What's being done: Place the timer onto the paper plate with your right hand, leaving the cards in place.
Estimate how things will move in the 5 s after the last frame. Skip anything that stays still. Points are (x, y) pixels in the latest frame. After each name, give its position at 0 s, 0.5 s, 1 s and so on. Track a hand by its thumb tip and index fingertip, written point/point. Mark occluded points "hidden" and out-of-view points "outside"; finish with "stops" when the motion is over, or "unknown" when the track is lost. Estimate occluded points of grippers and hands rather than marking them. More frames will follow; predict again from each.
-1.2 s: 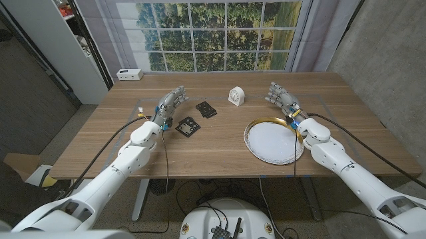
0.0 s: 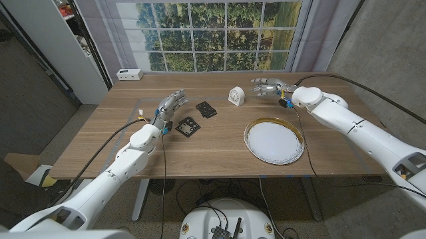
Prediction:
white timer: (236, 96) (236, 96) (236, 96) (236, 96) (236, 96) (236, 96) (238, 93) (243, 90) (252, 90) (261, 93) (270, 100)
right robot hand: (254, 90)/(251, 81) (246, 90)/(247, 81) (237, 93)/(242, 83) (233, 94)/(240, 85) (232, 94)/(239, 86) (233, 95)/(239, 87) (234, 94)/(240, 84) (239, 92)/(245, 81) (248, 91)/(254, 79) (257, 95)/(264, 83) (266, 101)/(272, 89)

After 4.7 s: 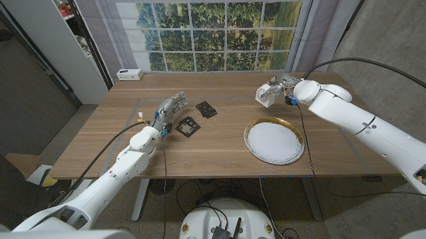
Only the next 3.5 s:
white timer: (265, 96) (274, 102) (279, 113) (277, 119) (275, 125) (274, 131) (274, 129) (277, 130)
right robot hand: (261, 97)/(268, 85) (270, 104)/(276, 91) (275, 114)/(282, 100) (274, 121)/(280, 107) (273, 128)/(278, 113) (272, 135)/(276, 119) (273, 134)/(275, 117) (273, 131)/(272, 113)

